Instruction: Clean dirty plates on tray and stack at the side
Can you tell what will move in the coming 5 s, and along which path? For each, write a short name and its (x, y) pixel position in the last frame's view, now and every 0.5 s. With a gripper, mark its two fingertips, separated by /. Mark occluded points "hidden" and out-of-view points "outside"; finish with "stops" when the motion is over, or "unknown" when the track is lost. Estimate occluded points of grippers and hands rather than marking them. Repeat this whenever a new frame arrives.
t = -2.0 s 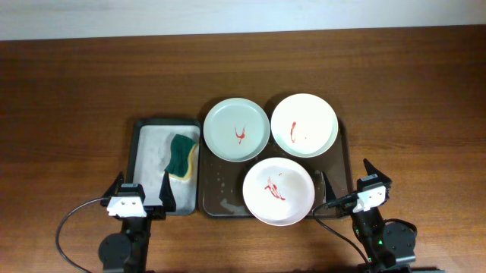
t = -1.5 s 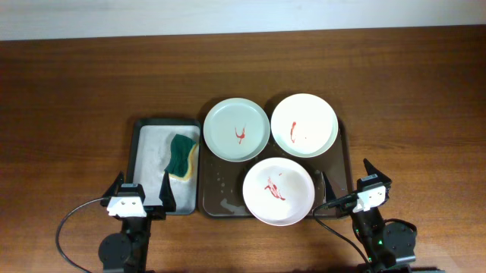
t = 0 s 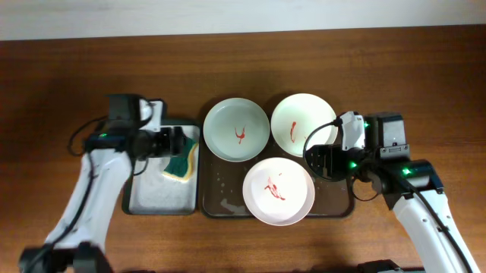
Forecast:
green and yellow sponge: (181, 159) (179, 161) (184, 164) (218, 171) (260, 180) (266, 166) (254, 169) (186, 156) (174, 169) (176, 172) (176, 174)
pale pink plate: (279, 191) (279, 191) (279, 190) (272, 188) (262, 184) (262, 183) (260, 183) (273, 174) (296, 152) (294, 134) (335, 120)
pale green plate: (236, 130) (236, 130) (236, 130) (235, 127) (234, 123) stops
robot's left gripper: (156, 143)/(186, 141) (179, 161)/(179, 161) (181, 166)/(181, 166) (226, 167)/(226, 167) (265, 183)/(265, 183) (268, 167)/(268, 167) (249, 180)/(249, 180) (175, 154)/(175, 154) (164, 175)/(183, 172) (174, 182)/(174, 182) (160, 166)/(187, 162)
robot's right gripper: (305, 156)/(337, 153) (305, 158)/(337, 155) (309, 185)/(316, 185) (292, 184)/(293, 184) (293, 184)/(293, 184) (294, 186)/(294, 186) (289, 184)/(298, 185) (300, 185)/(300, 185) (324, 145)/(324, 145) (327, 131)/(327, 131) (365, 128)/(365, 128)

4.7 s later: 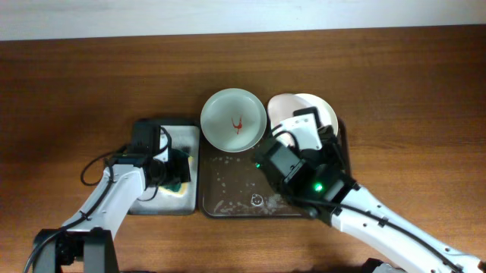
green and yellow sponge: (177, 173) (177, 174) (180, 171) (180, 172) (180, 173) (180, 173) (180, 173) (180, 173) (180, 173) (180, 173) (176, 151)
pale pink plate: (293, 127) (354, 130) (391, 151) stops
pale green plate: (233, 120) (233, 120) (233, 120) (233, 120) (235, 121) (234, 140) (233, 160) (238, 164) (243, 167) (247, 166) (249, 163)
cream white plate: (305, 125) (305, 125) (305, 125) (305, 125) (305, 125) (305, 125) (305, 125) (305, 125) (305, 124) (311, 123) (314, 124)
robot's left gripper: (157, 178)/(188, 173) (172, 170)/(194, 169) (169, 168)/(193, 167) (181, 180)/(182, 180) (181, 181)/(182, 181) (182, 180)/(182, 180) (182, 180)/(182, 180) (182, 180)/(182, 180) (182, 180)/(182, 180) (182, 180)/(182, 180) (177, 157)/(178, 157)
robot's right gripper: (332, 128)/(332, 128) (407, 142)/(407, 142) (406, 153)/(422, 168) (268, 132)/(285, 130) (262, 145)/(263, 146) (255, 136)/(264, 138) (269, 182)/(269, 182) (264, 154)/(273, 154) (266, 166)/(278, 170) (280, 173)/(280, 173) (282, 166)/(282, 166)

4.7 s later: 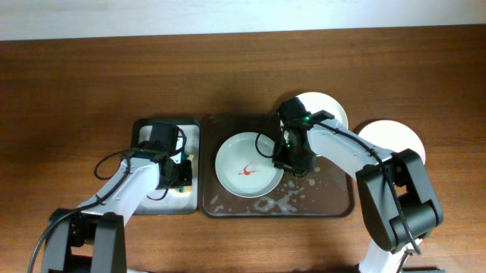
green and yellow sponge: (180, 173) (173, 137) (183, 121) (245, 152) (240, 155) (235, 158) (218, 156) (189, 157) (179, 169) stops
pale green plate: (249, 165) (250, 162) (250, 161) (250, 161) (249, 161) (249, 161) (248, 160) (260, 152) (278, 138) (273, 132) (270, 127)
robot's left gripper: (182, 180)/(182, 180) (174, 145)/(175, 145) (184, 129)/(184, 129) (257, 159)/(257, 159) (238, 166)/(238, 166) (251, 165)/(251, 165) (229, 147)/(229, 147) (182, 164)/(182, 164) (159, 174)/(193, 170) (177, 165)/(179, 165) (165, 184)/(186, 181)
robot's right gripper: (279, 167)/(286, 169) (282, 166)/(282, 166) (282, 166)/(282, 166) (281, 166)/(282, 166) (281, 166)/(281, 166) (281, 166)/(281, 166) (277, 164)/(285, 165) (288, 161)/(288, 161) (309, 132)/(309, 132) (303, 126)/(303, 126) (303, 126)/(303, 126)

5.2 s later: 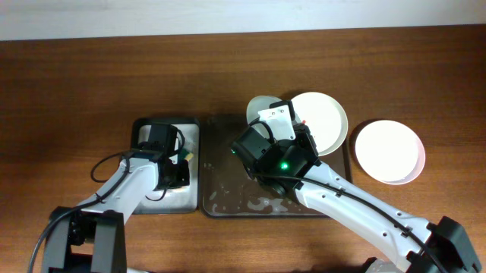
pale pink plate: (390, 152) (390, 152) (390, 152) (390, 152) (390, 154) (390, 156) (391, 158) (392, 161) (393, 164) (393, 167) (393, 169)
pale green plate: (270, 127) (283, 114) (333, 103) (397, 125) (389, 152) (390, 155) (391, 158) (392, 160) (393, 163) (393, 166) (393, 168)
cream white plate: (314, 124) (314, 124) (314, 124) (314, 124) (314, 124) (309, 127) (292, 136) (275, 145) (264, 151) stops
robot's left gripper: (176, 181)/(179, 181) (158, 167)/(191, 163) (180, 168)/(182, 168) (165, 180)/(192, 177) (167, 180)/(195, 177) (166, 182)/(196, 178) (166, 182)/(196, 178) (166, 172)/(198, 168) (175, 159)/(188, 158) (167, 175)/(191, 173) (178, 179)/(183, 179)
robot's right gripper: (303, 126)/(303, 126) (308, 120)/(308, 120) (369, 110)/(369, 110) (446, 152)/(446, 152) (379, 129)/(394, 140) (346, 120)/(356, 123) (336, 147)/(336, 147) (303, 145)/(316, 147) (292, 144)/(304, 145) (292, 143)/(304, 143) (293, 149)/(296, 149)

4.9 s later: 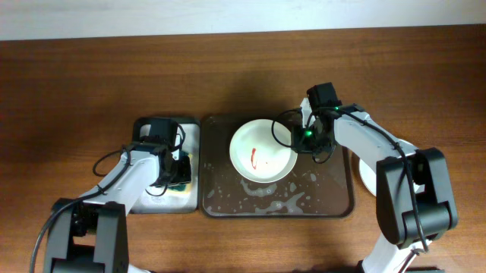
green and yellow sponge: (180, 172) (177, 148) (205, 141) (234, 141) (256, 151) (254, 140) (255, 137) (245, 143) (236, 149) (194, 148) (172, 166)
pale pink plate: (393, 168) (394, 171) (394, 172) (394, 173) (394, 175) (394, 177) (393, 179) (393, 180) (393, 182) stops
pale green plate: (393, 168) (394, 170) (394, 171) (394, 172) (394, 174) (394, 176) (393, 178) (393, 180) (393, 181) (393, 181) (394, 185)
cream white plate: (264, 151) (264, 152) (264, 152) (265, 153) (265, 153) (265, 153) (265, 154) (265, 157) (264, 160) (265, 162) (298, 135)
robot's left gripper: (173, 179)/(187, 178) (179, 153)/(179, 153) (204, 147)/(204, 147) (243, 146)/(243, 146) (260, 158)/(260, 158) (275, 155)/(276, 155) (256, 137)/(256, 137) (251, 174)/(252, 174) (259, 180)/(260, 180) (193, 155)/(194, 155) (171, 172)/(172, 172)
robot's right gripper: (292, 148)/(297, 148) (296, 154)/(296, 154) (296, 154)/(296, 154) (296, 154)/(296, 154) (296, 155)/(296, 155) (296, 155)/(296, 155) (296, 156)/(296, 156) (297, 160)/(297, 160) (297, 160)/(298, 160) (297, 161)/(297, 161) (331, 127)/(331, 127)

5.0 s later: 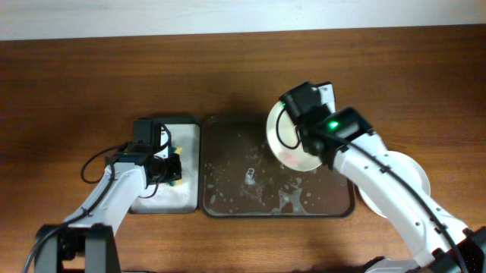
pale pink plate: (394, 185) (394, 185) (394, 186) (394, 188) (397, 192) (399, 197) (405, 210) (406, 213) (409, 216) stops
pale green plate: (394, 185) (394, 185) (394, 186) (394, 188) (397, 192) (399, 197) (405, 210) (406, 213) (409, 216) stops
cream white plate: (298, 135) (307, 108) (333, 102) (401, 151) (396, 178) (398, 194) (403, 208) (405, 212) (406, 215) stops
robot's left gripper: (171, 172)/(172, 172) (177, 183)/(178, 183) (159, 157)/(192, 155) (169, 156)/(186, 155) (153, 151)/(189, 148) (145, 186)/(181, 176) (117, 196)/(161, 190) (115, 199)/(159, 194) stops
robot's right gripper: (331, 127)/(331, 127) (330, 107)/(330, 107) (361, 109)/(361, 109) (435, 172)/(436, 172) (423, 184)/(438, 199) (328, 164)/(362, 170) (333, 174)/(375, 169) (335, 169)/(378, 163) (330, 166)/(368, 159) (348, 164)/(387, 165) (348, 164)/(387, 164)

